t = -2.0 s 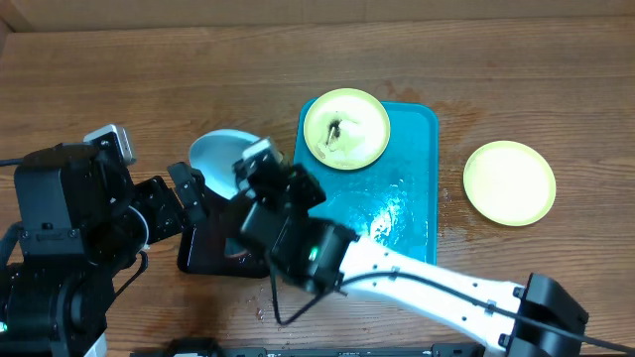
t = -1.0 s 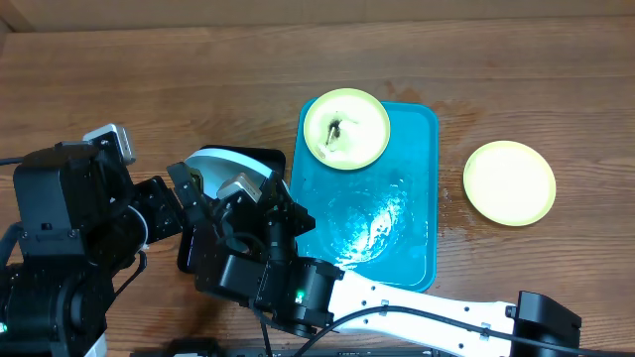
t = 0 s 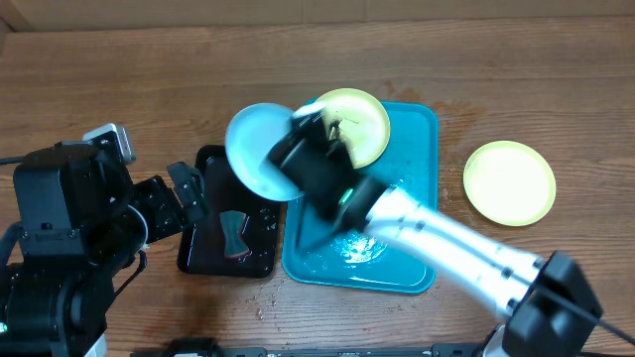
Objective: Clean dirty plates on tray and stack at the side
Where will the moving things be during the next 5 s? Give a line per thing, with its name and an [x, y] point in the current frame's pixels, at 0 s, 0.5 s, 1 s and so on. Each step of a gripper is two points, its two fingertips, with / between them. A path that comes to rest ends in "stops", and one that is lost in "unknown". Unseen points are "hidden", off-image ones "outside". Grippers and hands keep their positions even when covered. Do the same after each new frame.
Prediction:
light blue plate: [268, 152] [429, 123] [496, 146] [511, 183] stops
yellow plate: [346, 129] [346, 129] [346, 129] [346, 129] [346, 129] [349, 145] [366, 146] [356, 207] [360, 211] stops
green and pink sponge: [235, 234] [235, 234] [235, 234] [235, 234] [235, 234] [235, 234] [235, 234] [235, 234] [236, 238] [235, 223] [241, 220]
robot's left gripper: [139, 200]/[199, 176] [139, 200]/[199, 176] [139, 200]/[199, 176] [139, 200]/[199, 176] [139, 200]/[199, 176] [145, 200]/[204, 175] [149, 208]/[206, 189] [181, 236]/[224, 220] [222, 237]/[237, 232] [231, 234]/[231, 234] [245, 213]/[245, 213]
robot's right gripper: [321, 145]/[321, 145] [473, 126]/[473, 126] [536, 211]/[536, 212] [497, 121]/[512, 131] [389, 112]/[414, 111] [388, 142]/[388, 142] [422, 151]/[422, 151] [402, 210]/[402, 210] [399, 210]/[414, 212] [402, 203]/[418, 206] [401, 205]/[420, 208]

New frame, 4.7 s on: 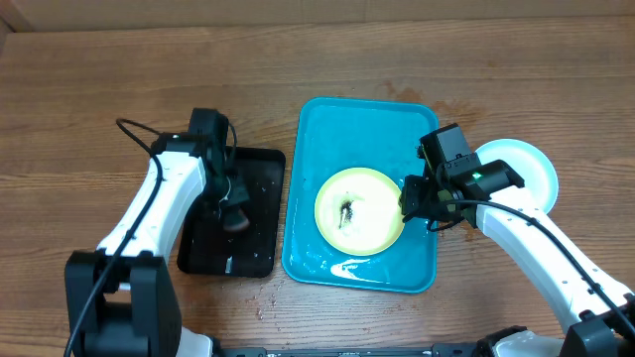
green and pink sponge: [234, 215] [244, 222] [278, 193] [320, 175] [347, 193] [353, 203] [341, 203] [336, 202] [341, 215] [331, 225] [350, 203]
robot's left gripper: [231, 211]/[232, 211] [245, 218]/[246, 218] [254, 169]/[255, 169] [336, 170]/[336, 170] [341, 181]/[342, 181] [366, 202]/[366, 202] [318, 203]/[318, 203] [366, 190]/[367, 190] [383, 224]/[383, 224] [326, 222]/[327, 222] [313, 198]/[313, 198]
robot's right gripper: [401, 203]/[418, 206] [401, 205]/[420, 208] [413, 197]/[439, 205] [403, 195]/[418, 197] [404, 209]/[404, 209] [406, 213]/[406, 213] [400, 214]/[400, 214] [408, 213]/[408, 213] [405, 215]/[405, 215] [398, 217]/[398, 217] [395, 217]/[395, 217]

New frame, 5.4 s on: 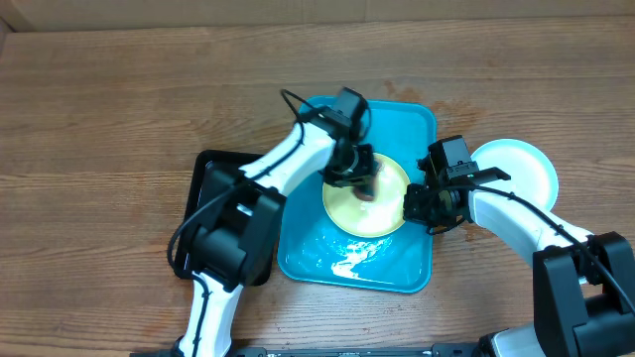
yellow plate: [366, 194] [361, 205] [356, 213] [357, 213] [351, 199] [344, 184] [322, 175] [276, 173] [230, 172] [234, 169] [237, 166]
green and pink sponge: [365, 185] [365, 213] [353, 229] [299, 197] [273, 208] [248, 219] [233, 226] hidden hidden hidden hidden
robot's left gripper: [369, 182]/[369, 182] [394, 213]/[394, 213] [349, 236]/[349, 236] [293, 193]/[293, 193] [227, 201]/[228, 201] [219, 221]/[247, 211] [172, 182]/[228, 160] [149, 211]/[210, 188] stops
robot's right gripper: [405, 214]/[406, 215] [406, 214]/[406, 214] [399, 217]/[399, 217] [401, 218]/[401, 218] [402, 221]/[402, 221] [412, 219]/[412, 220] [341, 156]/[341, 156] [293, 155]/[293, 155] [286, 171]/[286, 171] [290, 169]/[290, 169] [291, 168]/[292, 168]

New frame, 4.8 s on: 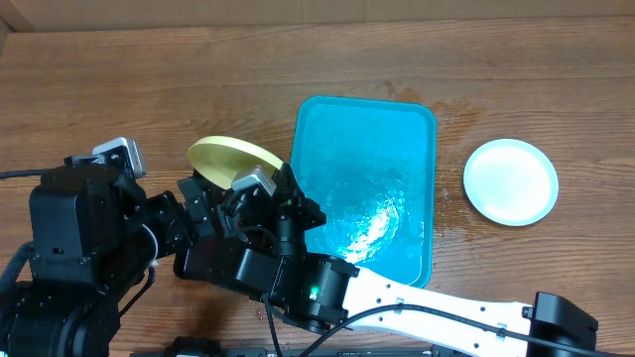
yellow plate: [237, 167] [237, 166] [278, 149] [490, 110] [511, 181] stops
robot's right gripper: [291, 169]/[291, 169] [292, 168]/[292, 168] [335, 144]/[335, 144] [531, 151]/[532, 151] [541, 202]/[552, 220] [435, 181]/[473, 189] [397, 215]/[435, 203] [418, 208]/[465, 177] [434, 226]/[480, 211] [434, 214]/[480, 198] [434, 213]/[480, 198]

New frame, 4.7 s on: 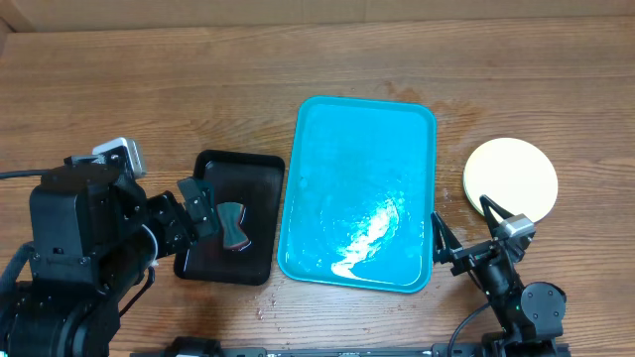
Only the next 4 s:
robot's left gripper: [147, 211]/[208, 188] [147, 211]/[208, 188] [116, 174]/[183, 162] [162, 201]/[220, 202] [189, 206]/[239, 210] stops

